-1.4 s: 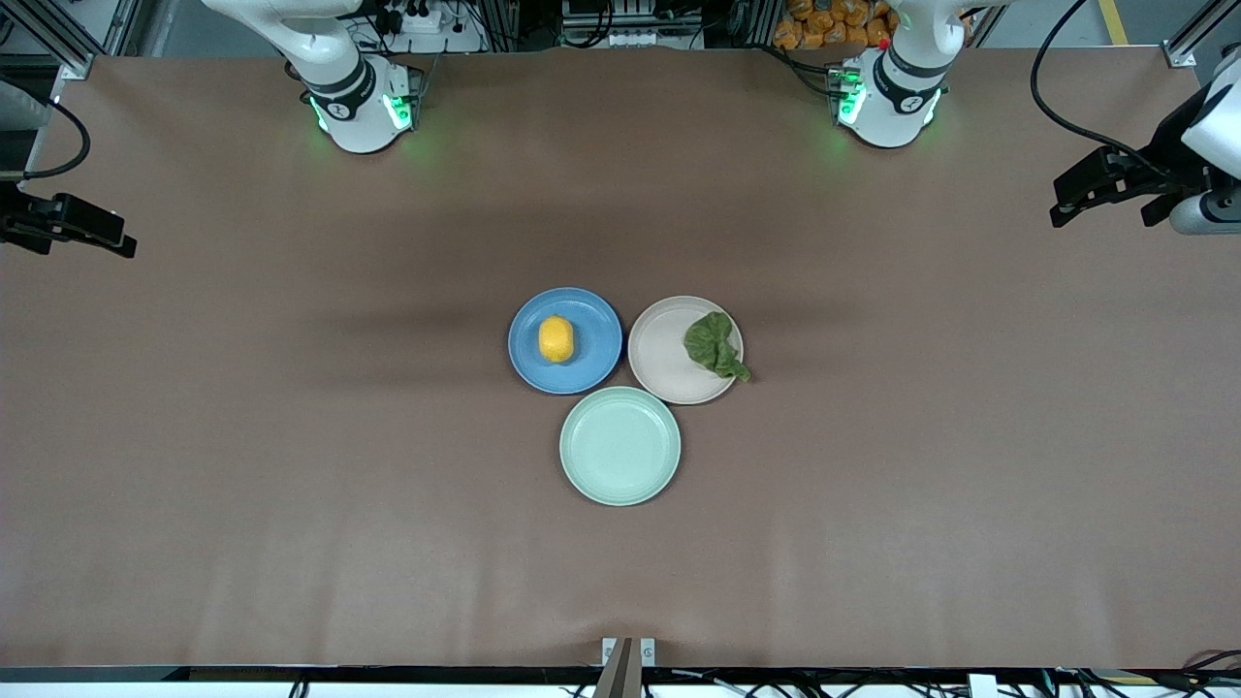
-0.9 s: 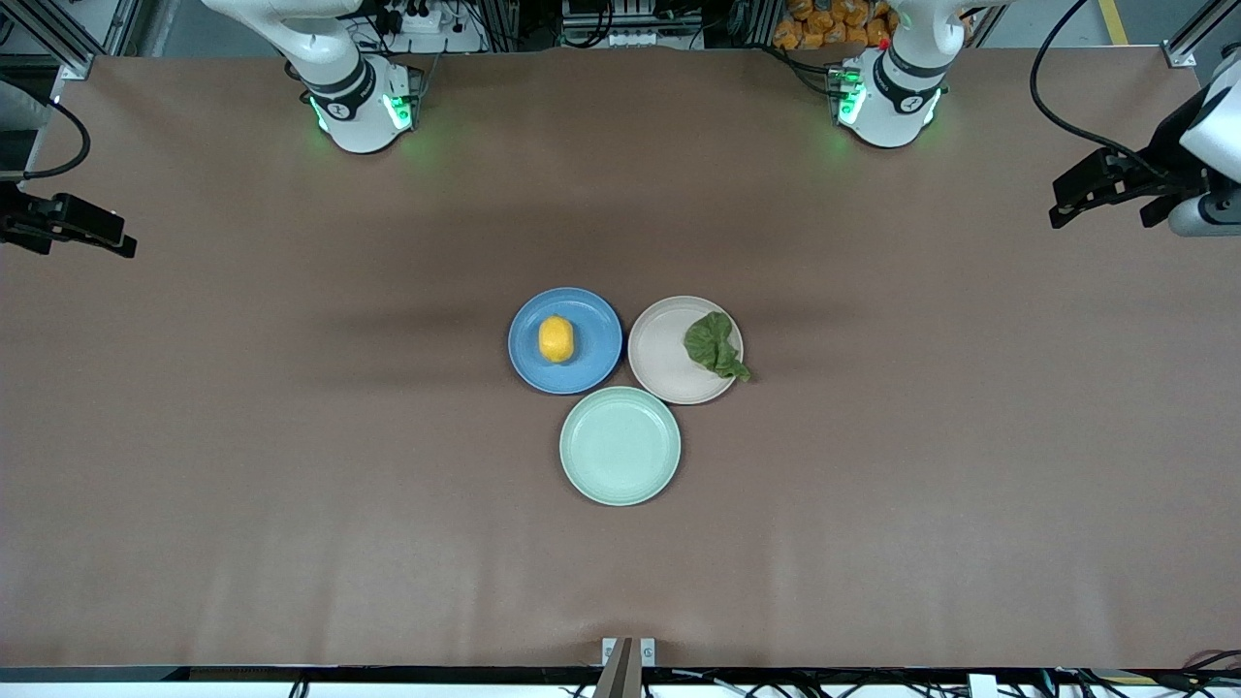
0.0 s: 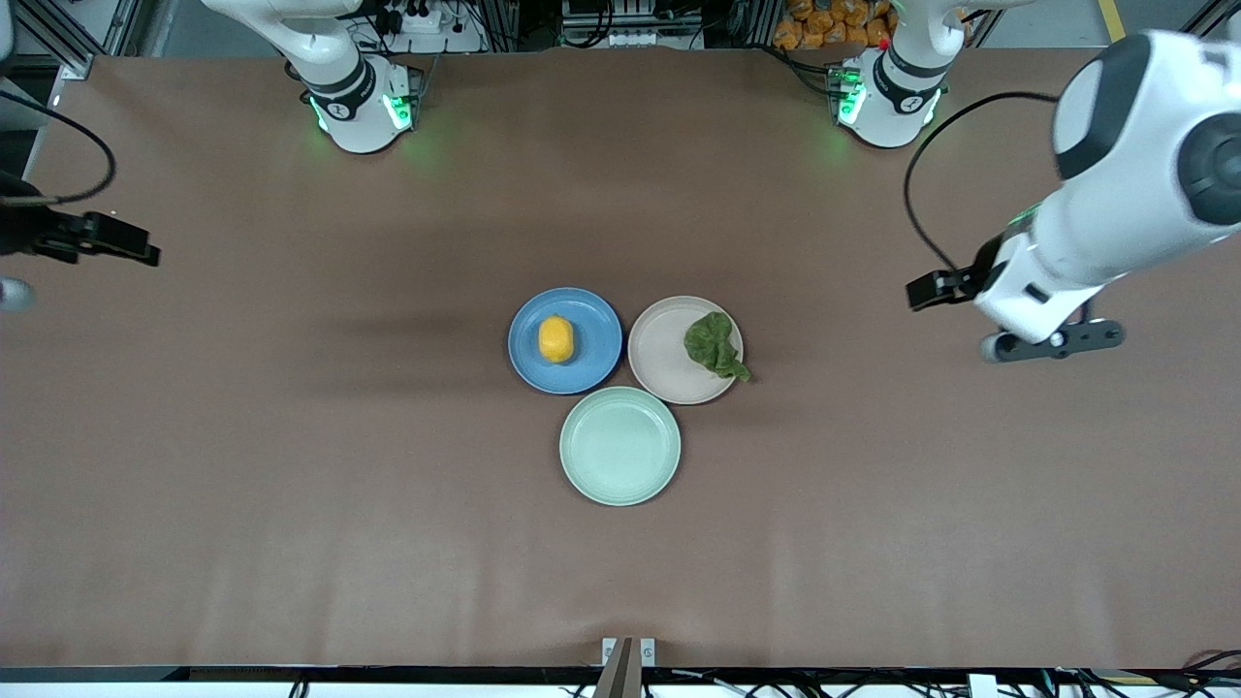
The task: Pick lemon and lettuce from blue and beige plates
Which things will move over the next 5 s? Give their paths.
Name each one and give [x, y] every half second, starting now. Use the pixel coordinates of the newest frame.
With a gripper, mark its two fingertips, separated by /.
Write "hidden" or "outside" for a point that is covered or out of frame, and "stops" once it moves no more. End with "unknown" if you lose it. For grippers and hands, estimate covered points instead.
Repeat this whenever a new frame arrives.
yellow lemon: [556, 339] [556, 339] [556, 339] [556, 339] [556, 339] [556, 339] [556, 339] [555, 340] [548, 345] [508, 354] [424, 362]
green lettuce leaf: [716, 345] [716, 345] [716, 345] [716, 345] hidden hidden hidden hidden hidden [827, 387] [892, 375]
robot's left gripper: [918, 304]/[987, 294] [830, 327]/[892, 309] [737, 351]/[791, 330] [699, 354]/[748, 331] [684, 360]/[728, 337] [689, 362]/[732, 341] [702, 359]/[716, 351] [705, 368]/[706, 368] [742, 383]/[743, 382] [856, 386]/[858, 386] [920, 370]/[921, 369]
robot's right gripper: [84, 256]/[157, 258] [175, 302]/[240, 300] [309, 319]/[369, 326] [442, 333]/[498, 343] [505, 337]/[557, 348] [519, 335]/[568, 345] [530, 337]/[577, 348] [536, 341]/[570, 348] [539, 345]/[570, 352] [507, 358]/[540, 362] [411, 356]/[447, 356]

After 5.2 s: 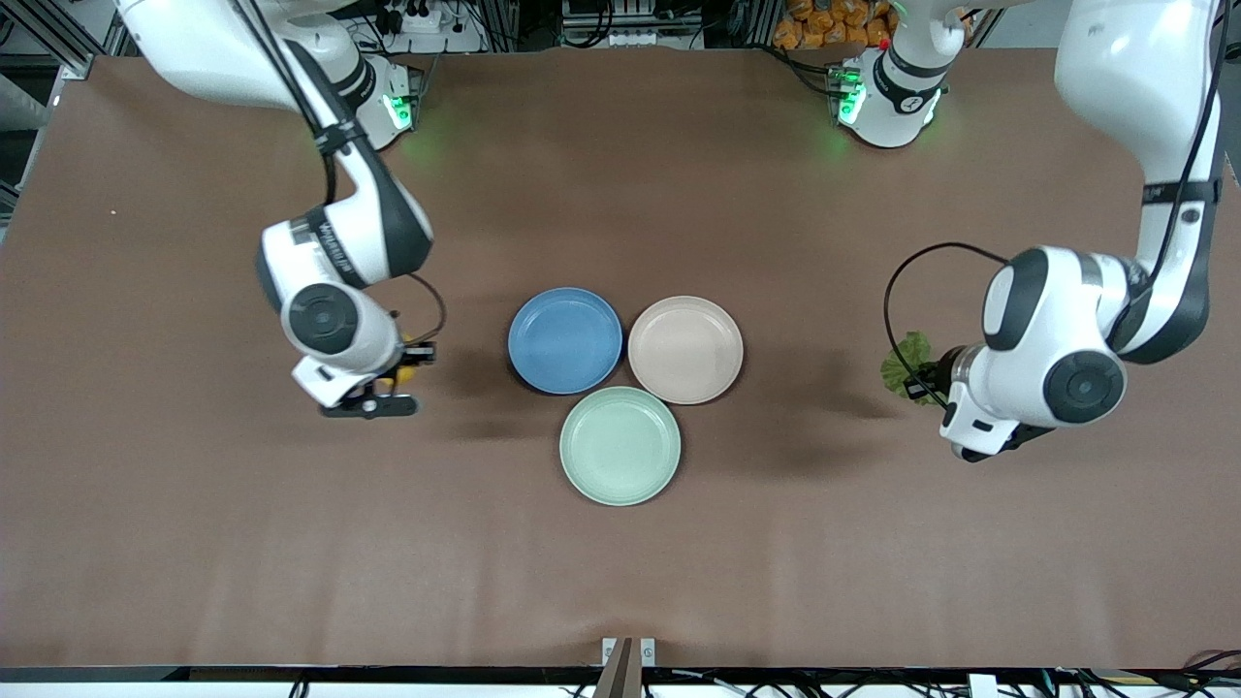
yellow lemon: [394, 364] [342, 372] [291, 379] [285, 382] [303, 385] [308, 388] stops
robot's left gripper: [926, 370]/[927, 370] [924, 376]/[935, 371] [943, 398]/[989, 374] [980, 388]/[1045, 371] [1008, 343]/[1084, 335] [1015, 291]/[1097, 282] [1030, 258]/[1117, 253] [1054, 254]/[1138, 253] [1062, 242]/[1147, 243] [1047, 231]/[1130, 233] [1048, 228]/[1132, 229]
robot's right gripper: [377, 360]/[414, 360] [270, 375]/[308, 371] [256, 383]/[292, 378] [272, 386]/[306, 381] [289, 393]/[322, 388] [295, 394]/[328, 389] [293, 395]/[336, 387] [285, 401]/[337, 392] [263, 403]/[319, 393] [227, 404]/[288, 395] [179, 376]/[243, 369]

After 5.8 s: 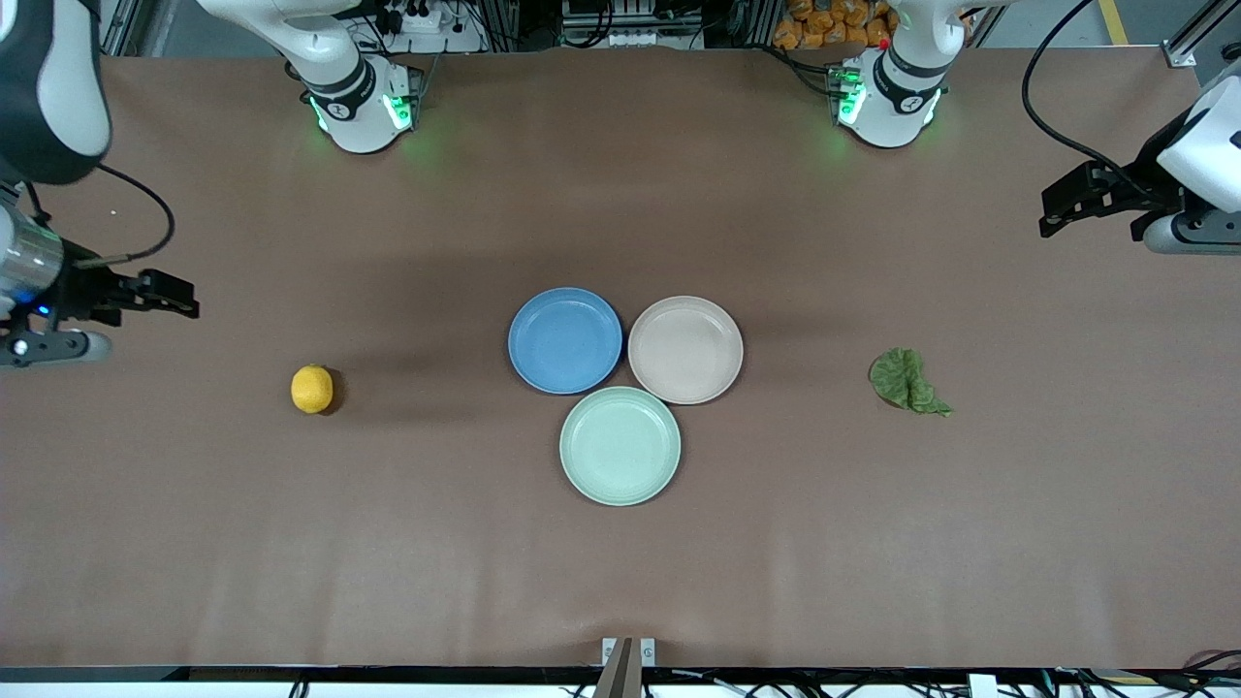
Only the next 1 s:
robot's right gripper: [126, 320]/[196, 312] [81, 299]/[158, 292] [43, 288]/[125, 281]

